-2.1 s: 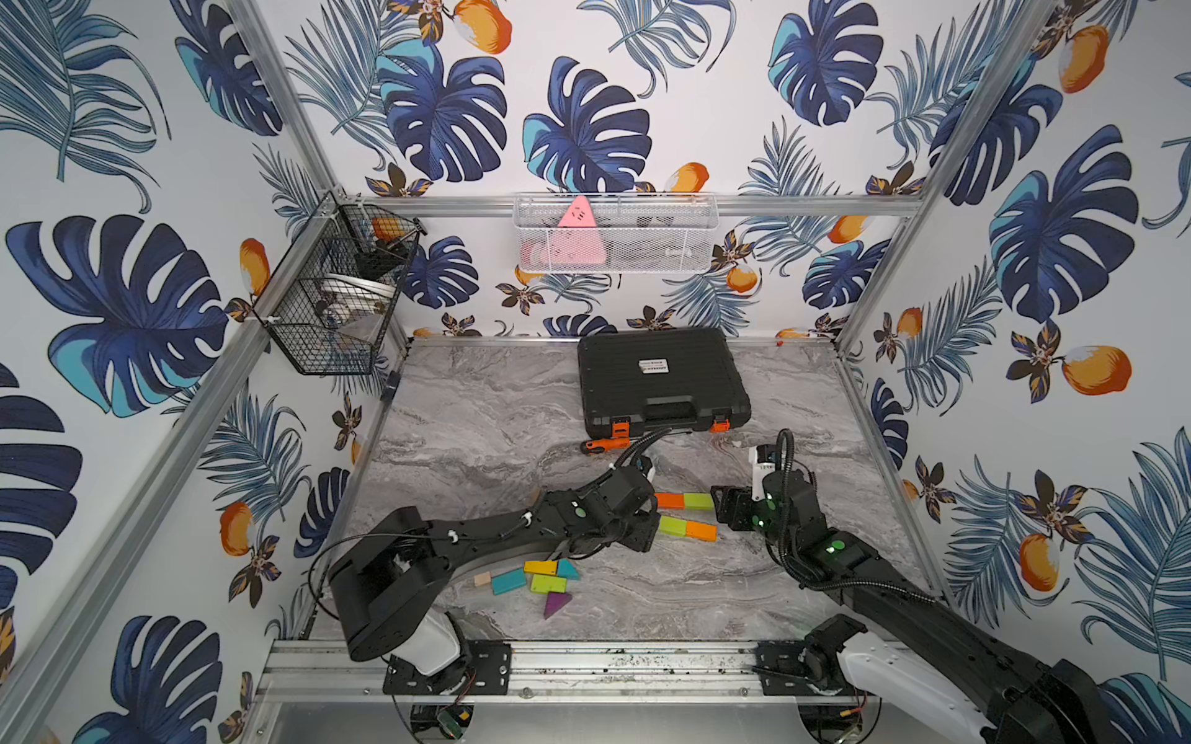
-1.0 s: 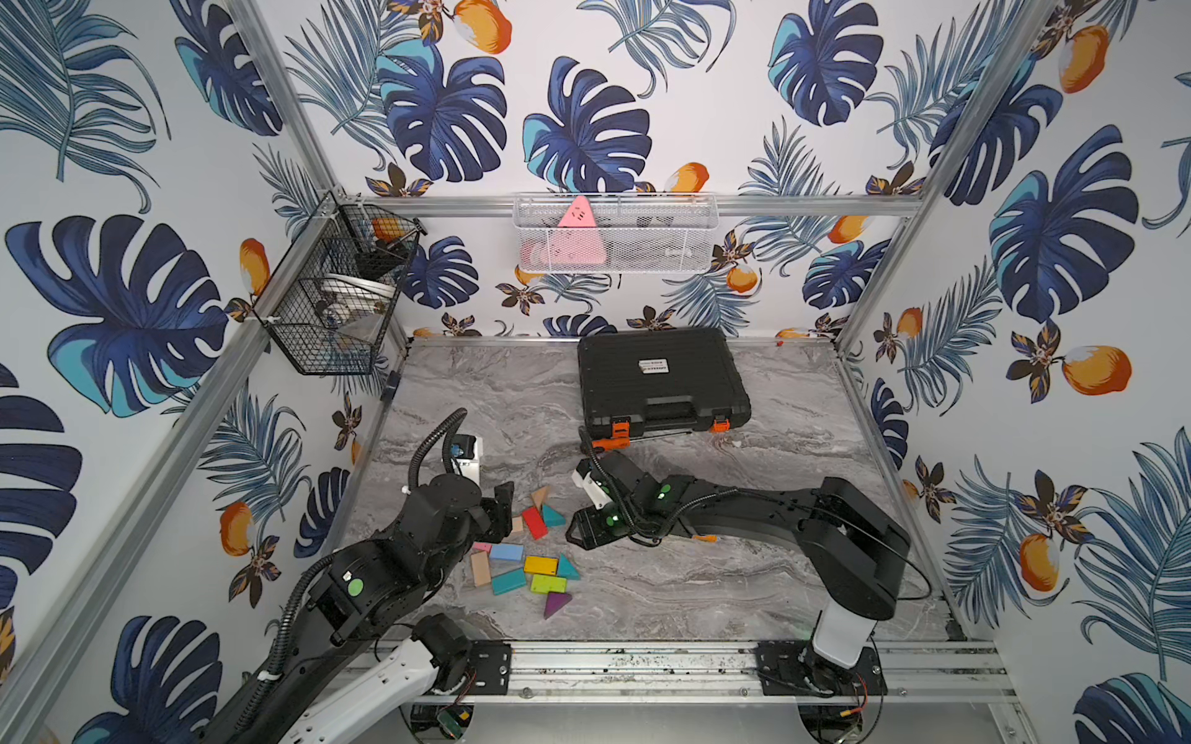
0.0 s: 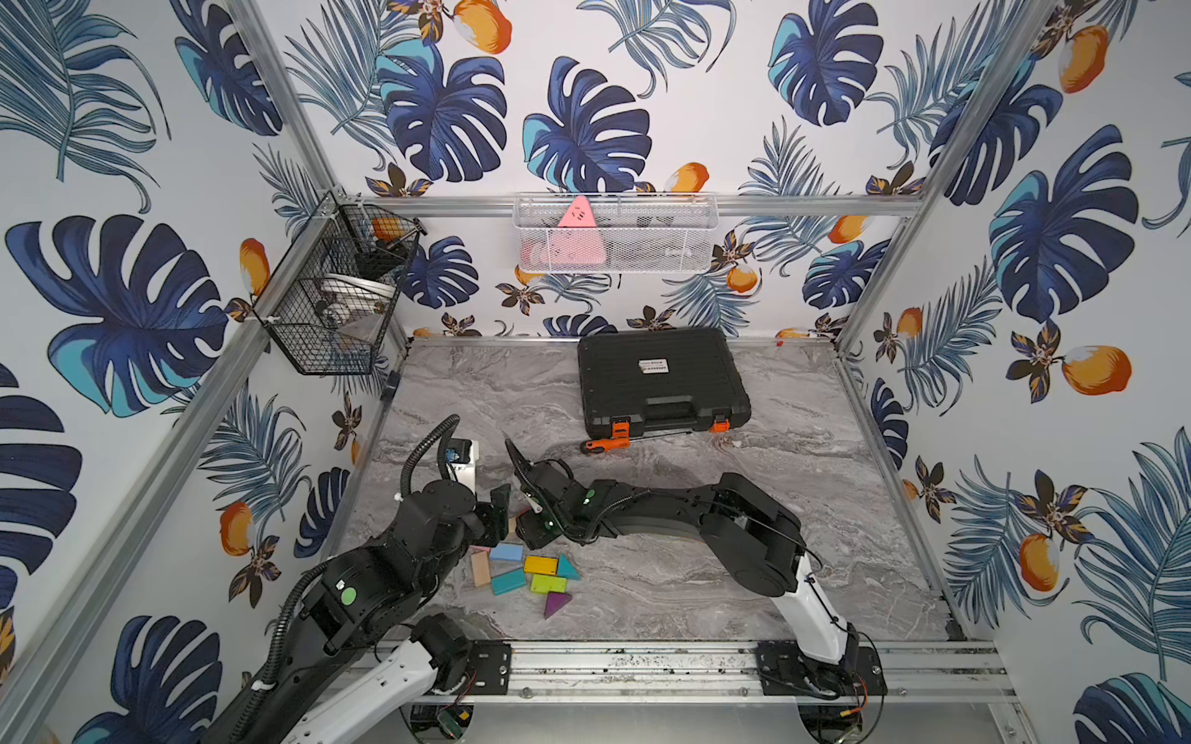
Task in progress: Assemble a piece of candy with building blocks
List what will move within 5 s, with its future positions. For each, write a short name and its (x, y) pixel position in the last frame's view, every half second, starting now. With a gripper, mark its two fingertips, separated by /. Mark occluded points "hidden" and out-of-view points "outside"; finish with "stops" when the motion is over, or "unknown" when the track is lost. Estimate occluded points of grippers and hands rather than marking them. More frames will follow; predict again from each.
red rectangular block: (534, 523) (534, 523) (533, 523) (539, 521) (590, 493) (655, 525) (690, 553) (695, 556) stops
robot's left gripper: (471, 484)/(510, 488) (472, 484)/(511, 488) (471, 484)/(510, 487) (469, 484)/(508, 487) (469, 484)/(509, 487) (476, 486)/(516, 491) (485, 485)/(525, 492) (488, 486)/(527, 493) stops
robot's right gripper: (520, 535)/(541, 521) (525, 531)/(541, 519) (527, 527)/(539, 518) (526, 532)/(536, 522) (581, 500)/(591, 489) (657, 534)/(664, 520) (697, 564)/(701, 548) (698, 562)/(701, 547) (697, 562)/(700, 547) (701, 563)/(704, 548) (697, 557)/(703, 534)

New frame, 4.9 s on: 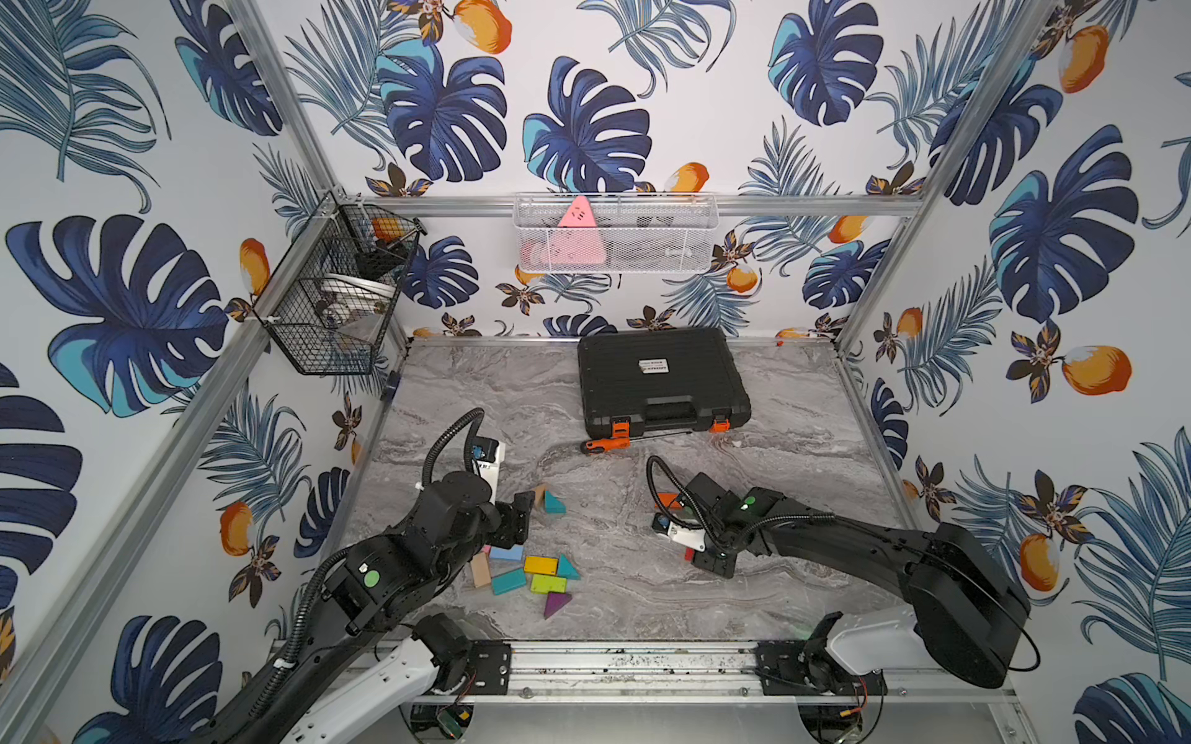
robot's left gripper: (492, 487)/(534, 496) (509, 509)/(549, 512) (493, 521)/(537, 517) (491, 526)/(532, 516) (485, 531)/(526, 519) (491, 533)/(529, 521) (495, 526)/(532, 515) (497, 521)/(527, 512) (576, 530)/(607, 536) (638, 552)/(667, 563) (652, 547)/(681, 558)
robot's right gripper: (701, 563)/(706, 541) (676, 535)/(691, 512) (666, 532)/(683, 514) (660, 534)/(678, 515) (659, 534)/(677, 514) (657, 536)/(676, 516) (657, 537)/(676, 517) (657, 536)/(676, 516) (690, 505)/(717, 494) (715, 488)/(747, 483) (718, 487)/(751, 483)

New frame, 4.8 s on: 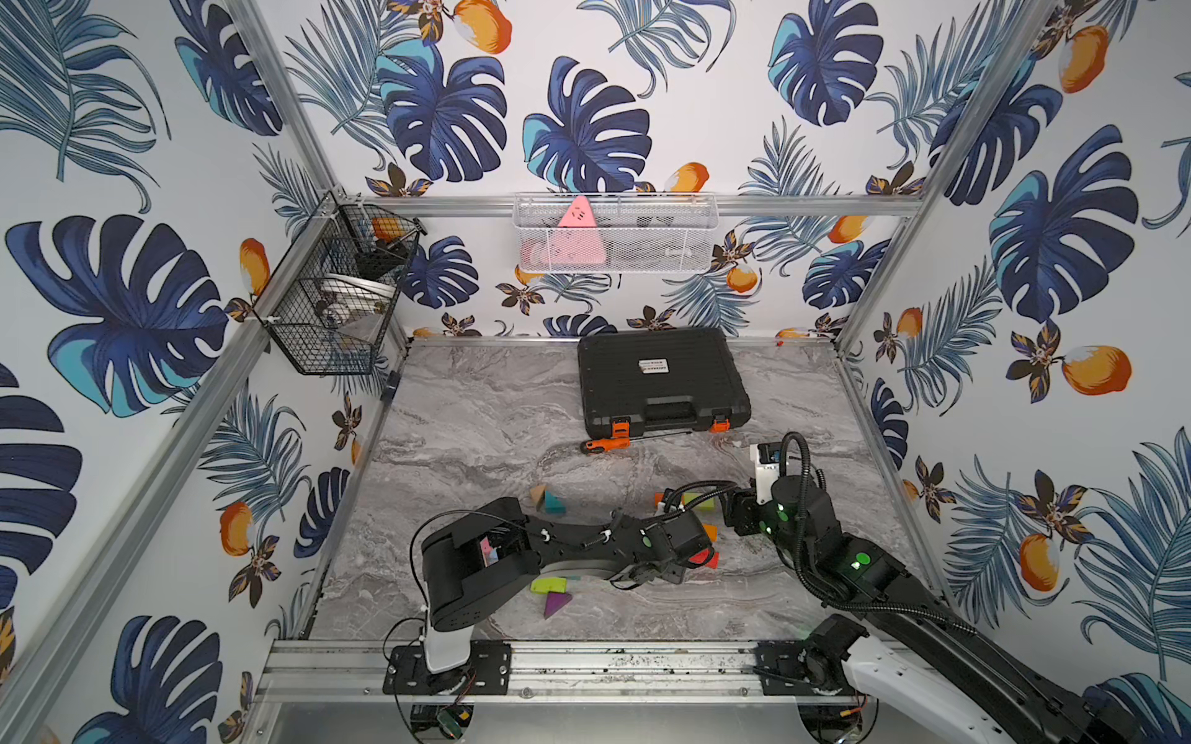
robot's left gripper: (650, 548)/(679, 559) (651, 546)/(684, 558) (640, 541)/(675, 553) (627, 559)/(655, 581) (629, 551)/(656, 571) (641, 543)/(667, 562) (637, 544)/(664, 564) (642, 548)/(665, 566) stops
robot's right gripper: (718, 486)/(751, 482) (718, 487)/(750, 483) (717, 488)/(751, 484) (723, 507)/(752, 512) (720, 550)/(747, 557) (710, 569)/(735, 574) (705, 570)/(729, 574) stops

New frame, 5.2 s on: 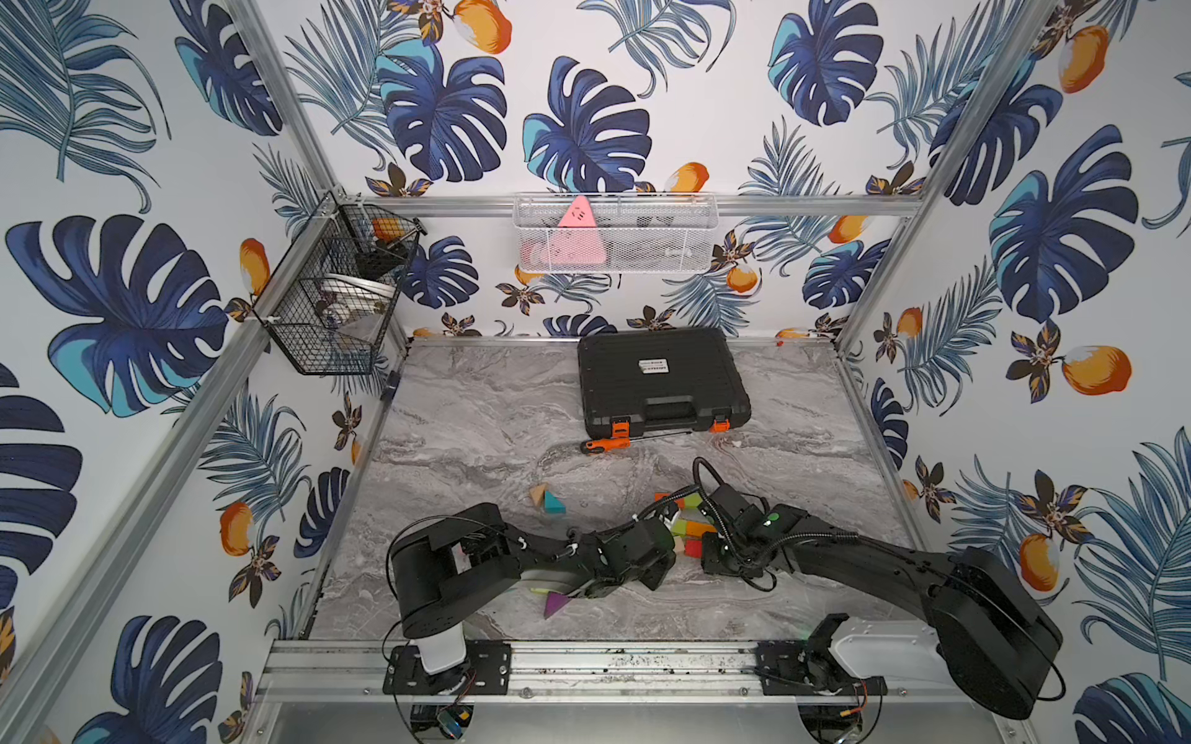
robot's right gripper: (703, 563)/(722, 565) (702, 562)/(721, 565) (702, 562)/(722, 565) (704, 559)/(723, 561) (700, 554)/(719, 556) (699, 550)/(718, 552) (699, 549)/(718, 551) (699, 548)/(720, 550) (696, 537)/(721, 539) (726, 519)/(744, 524) (722, 524)/(739, 529)

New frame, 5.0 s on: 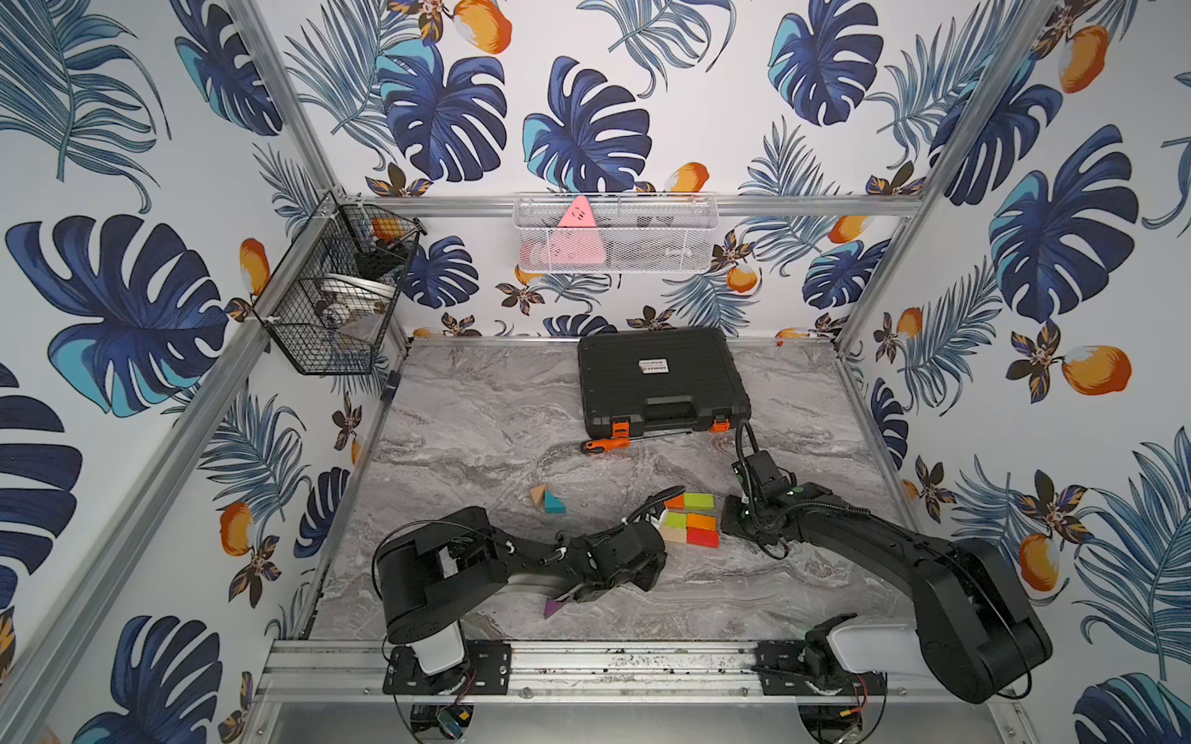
robot's right gripper: (722, 524)/(739, 529) (716, 522)/(733, 527) (718, 518)/(736, 524) (708, 541)/(727, 545) stops

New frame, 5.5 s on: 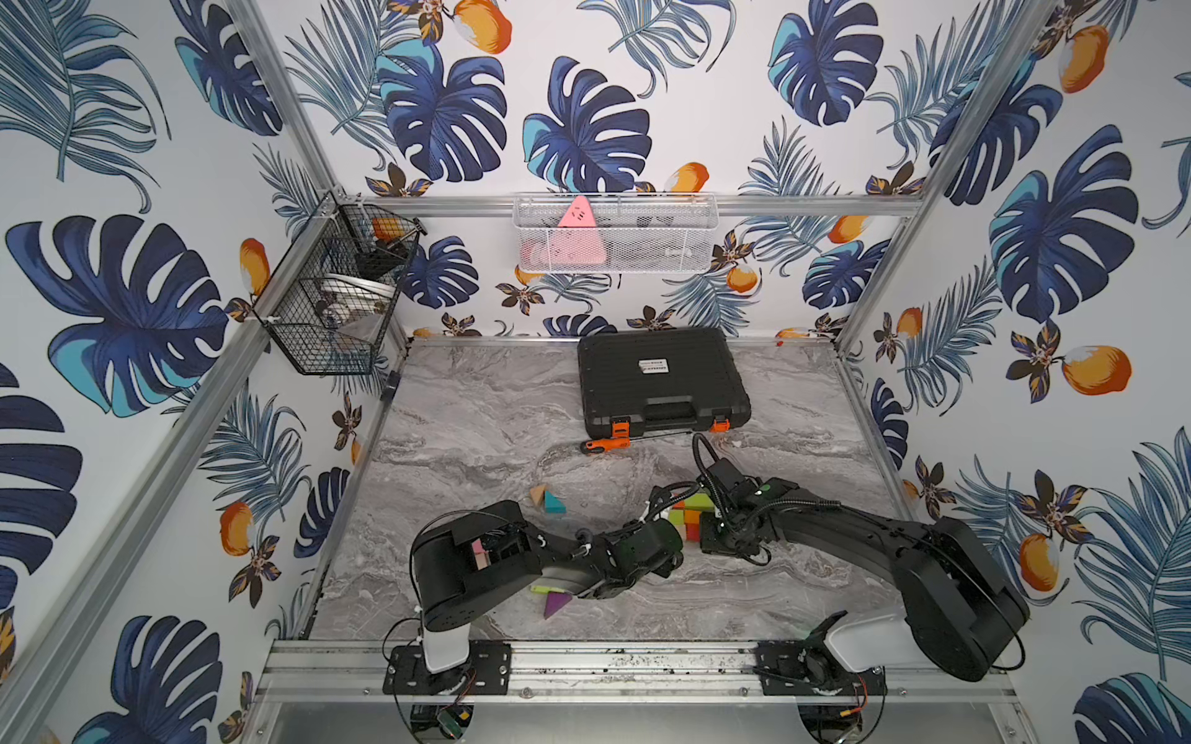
robot's left gripper: (650, 534)/(672, 544) (650, 532)/(672, 542) (633, 547)/(657, 560) (617, 524)/(635, 530) (635, 511)/(653, 516) (636, 511)/(655, 517) (629, 514)/(648, 519) (629, 514)/(648, 519) (630, 513)/(649, 518) (631, 511)/(651, 517) (607, 483)/(631, 489)
robot's right gripper: (702, 546)/(721, 548) (702, 546)/(721, 548) (699, 524)/(718, 527) (722, 496)/(740, 500) (728, 495)/(745, 500) (727, 499)/(743, 504) (725, 504)/(742, 509) (720, 513)/(735, 516) (717, 512)/(733, 515) (716, 510)/(732, 514) (714, 483)/(736, 487)

